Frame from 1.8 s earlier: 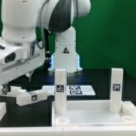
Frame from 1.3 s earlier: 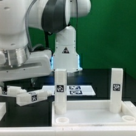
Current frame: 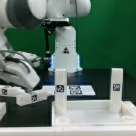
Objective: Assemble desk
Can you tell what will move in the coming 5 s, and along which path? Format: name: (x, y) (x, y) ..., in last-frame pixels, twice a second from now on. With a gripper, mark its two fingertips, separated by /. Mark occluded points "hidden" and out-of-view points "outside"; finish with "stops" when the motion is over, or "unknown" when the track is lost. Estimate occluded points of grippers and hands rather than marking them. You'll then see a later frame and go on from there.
white table leg with markers: (33, 98) (33, 98) (33, 98) (32, 97) (29, 88) (32, 76) (47, 74) (62, 71) (83, 72) (111, 76) (120, 79)
gripper: (14, 86)/(28, 91) (16, 84)/(28, 89) (20, 93)/(29, 99) (22, 94)/(28, 98) (21, 82)/(26, 84) (17, 75)/(22, 76) (13, 64)/(22, 63) (36, 57)/(47, 57) (63, 59)/(75, 58) (104, 63)/(116, 63) (109, 65)/(121, 65)

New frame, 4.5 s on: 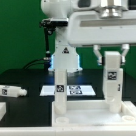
white table leg with markers: (111, 76) (120, 79) (124, 85) (128, 91) (132, 97) (132, 97) (132, 97) (132, 97) (132, 97) (131, 98) (129, 98)
gripper: (104, 63)/(116, 63) (109, 65)/(121, 65) (122, 73)/(134, 73) (126, 80)/outside (126, 85)/outside (118, 84)/outside (117, 81)/outside (124, 81)/outside (126, 81)/outside (134, 81)/outside (123, 82)/outside

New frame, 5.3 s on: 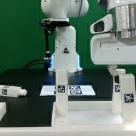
white table leg with markers: (128, 98) (131, 98) (131, 98) (133, 99) stops
gripper: (121, 82)/outside (121, 82)/outside (127, 82)/outside (134, 82)/outside (120, 82)/outside (116, 84)/outside (123, 84)/outside (131, 83)/outside (135, 84)/outside (123, 84)/outside (123, 85)/outside

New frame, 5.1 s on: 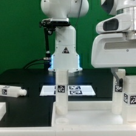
gripper: (123, 86)/outside (127, 86)/outside (128, 86)/(135, 88) (123, 84)/outside (118, 84)/outside (119, 87)/outside (125, 87)/outside (124, 86)/(133, 87) (130, 85)/(131, 87) (122, 85)/outside (117, 86)/outside

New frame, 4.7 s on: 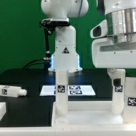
white table leg with markers: (132, 101) (131, 101) (131, 101) (130, 101) (129, 101) stops
gripper: (120, 85)/outside (118, 86)/outside (125, 86)/outside (128, 85)/(132, 88) (132, 86)/(132, 89) (131, 79)/(131, 84) (124, 66)/(126, 69) (104, 63)/(105, 63) (86, 56)/(90, 55) (49, 59)/(49, 58) (45, 61)/(45, 60)

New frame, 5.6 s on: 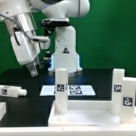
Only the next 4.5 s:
white table leg with markers: (9, 91) (9, 91) (9, 91) (9, 91) (9, 91) (15, 91) (26, 90) (28, 90) (30, 92) (31, 93)
gripper: (38, 70)/(36, 75) (34, 72)/(32, 76) (20, 77)/(17, 81) (16, 79)/(12, 85) (14, 88)/(11, 96) (15, 90)/(14, 93) (27, 88)/(30, 91) (28, 88)/(35, 90) (24, 88)/(38, 91) (24, 82)/(41, 83)

